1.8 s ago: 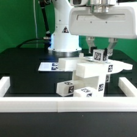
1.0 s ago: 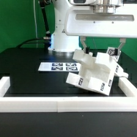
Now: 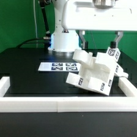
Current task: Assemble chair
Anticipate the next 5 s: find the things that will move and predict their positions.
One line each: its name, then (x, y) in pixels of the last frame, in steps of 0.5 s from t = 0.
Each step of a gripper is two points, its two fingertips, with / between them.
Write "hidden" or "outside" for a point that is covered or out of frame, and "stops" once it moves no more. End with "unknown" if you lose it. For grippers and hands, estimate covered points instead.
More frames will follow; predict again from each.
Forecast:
white chair assembly: (97, 72) (97, 72) (97, 72) (97, 72) (97, 72) (97, 72) (97, 72) (96, 73) (95, 74) (94, 75) (93, 75)
white cube nut with tags: (113, 54) (113, 54) (113, 54) (113, 54) (113, 54) (113, 54) (113, 54) (112, 54) (110, 54) (107, 55) (105, 56)
gripper: (87, 47)/(111, 47) (85, 43)/(108, 43) (80, 44)/(104, 45) (79, 45)/(104, 45) (83, 46)/(105, 47) (81, 49)/(103, 51) (81, 50)/(103, 52) (81, 52)/(103, 54) (78, 56)/(100, 59) (75, 59)/(97, 62) (73, 60)/(94, 64)

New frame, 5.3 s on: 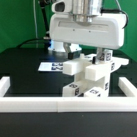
gripper: (72, 59)/(94, 63) (71, 56)/(93, 59) (75, 44)/(98, 46) (93, 44)/(115, 45) (96, 49)/(118, 51) (96, 51)/(118, 53) (92, 53)/(114, 56) (98, 54)/(108, 55) (100, 54)/(108, 55) (101, 54)/(108, 55) (105, 54)/(108, 56)

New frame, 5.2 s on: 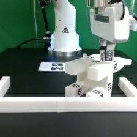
white chair assembly: (95, 75) (95, 75) (95, 75) (95, 75) (95, 75) (95, 75) (96, 75) (96, 75) (97, 75) (98, 75) (100, 75)
white cube nut with tags: (107, 56) (107, 56) (108, 56) (108, 56) (108, 56) (108, 56) (108, 56) (108, 56) (108, 56) (110, 56) (112, 56)
gripper: (105, 54)/(108, 56) (103, 53)/(119, 56) (102, 54)/(125, 56) (99, 55)/(124, 56) (97, 56)/(121, 55) (102, 56)/(114, 55) (103, 56)/(114, 56) (103, 55)/(114, 56) (105, 55)/(114, 56) (107, 55)/(114, 56) (110, 55)/(114, 57)

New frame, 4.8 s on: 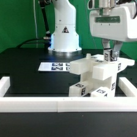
white chair assembly: (99, 75) (101, 75) (101, 75) (101, 75) (101, 75) (101, 75) (101, 75) (101, 75) (101, 75) (102, 75) (103, 75)
white cube nut with tags: (111, 56) (113, 56) (113, 57) (113, 57) (113, 57) (113, 57) (113, 57) (113, 57) (113, 56) (114, 56) (115, 57)
gripper: (109, 55)/(114, 57) (112, 55)/(114, 57) (109, 54)/(118, 58) (105, 55)/(125, 58) (102, 56)/(126, 57) (104, 56)/(122, 57) (108, 56)/(118, 57) (108, 56)/(118, 57) (109, 56)/(118, 57) (111, 56)/(118, 58) (115, 56)/(118, 58)

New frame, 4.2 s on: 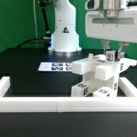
white chair assembly: (101, 75) (102, 75) (103, 75) (104, 75) (104, 75) (104, 75) (104, 75) (104, 75) (104, 75) (106, 75) (107, 76)
white cube nut with tags: (113, 56) (114, 56) (116, 57) (117, 57) (117, 57) (117, 57) (116, 57) (116, 57) (116, 56) (117, 56) (120, 57)
gripper: (110, 56)/(118, 58) (113, 56)/(118, 58) (115, 55)/(119, 58) (111, 55)/(126, 59) (107, 56)/(130, 58) (106, 56)/(130, 57) (112, 57)/(123, 57) (112, 57)/(123, 57) (113, 56)/(122, 58) (116, 56)/(122, 58) (119, 56)/(122, 58)

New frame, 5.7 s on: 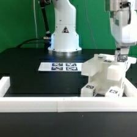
gripper: (120, 54)/(124, 59) (116, 54)/(131, 58) (113, 55)/(133, 58) (110, 56)/(134, 57) (111, 56)/(132, 57) (116, 56)/(127, 57) (116, 56)/(126, 57) (118, 56)/(126, 57) (119, 56)/(125, 57) (121, 55)/(125, 58) (118, 53)/(130, 58)

